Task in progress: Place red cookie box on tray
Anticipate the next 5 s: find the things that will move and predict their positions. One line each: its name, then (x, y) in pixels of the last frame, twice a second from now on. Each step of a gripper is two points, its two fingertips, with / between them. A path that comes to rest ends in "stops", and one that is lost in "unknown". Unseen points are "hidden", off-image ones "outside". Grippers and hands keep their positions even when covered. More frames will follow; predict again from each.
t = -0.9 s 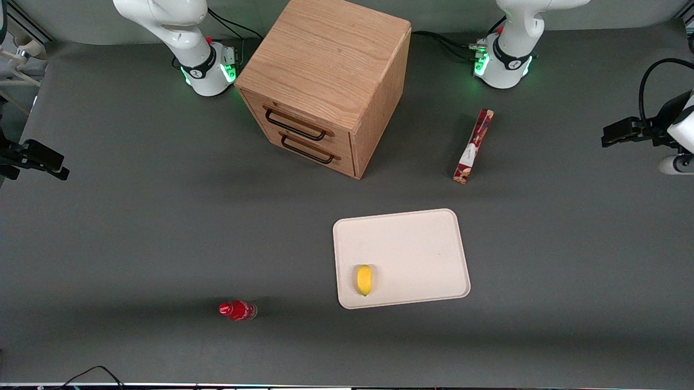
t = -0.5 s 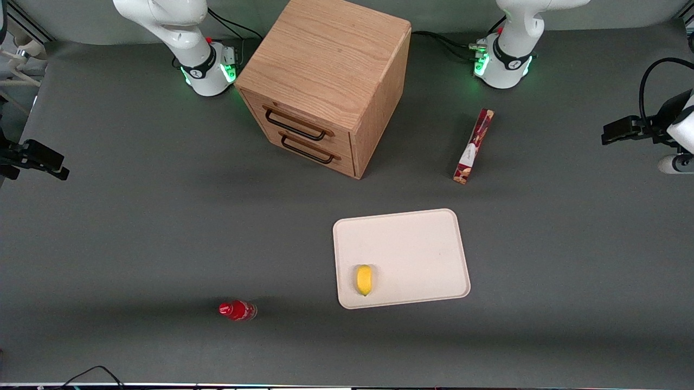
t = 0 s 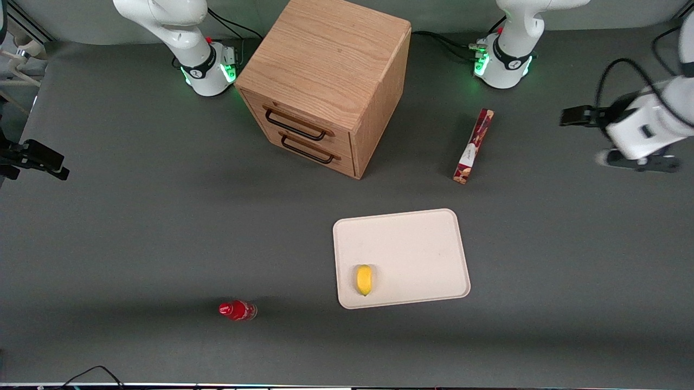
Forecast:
red cookie box: (473, 146) (473, 146) (473, 146) (473, 146) (475, 148) (502, 156) (526, 179) (468, 230) (453, 246) stops
gripper: (564, 122)/(605, 127) (492, 123)/(523, 131) (474, 131)/(502, 140) (463, 137)/(486, 144) (471, 142)/(475, 143) (494, 151)/(496, 151) (519, 172)/(521, 172) (463, 226)/(465, 226) (447, 242)/(451, 242) (451, 243)/(478, 239) (508, 211)/(545, 205)

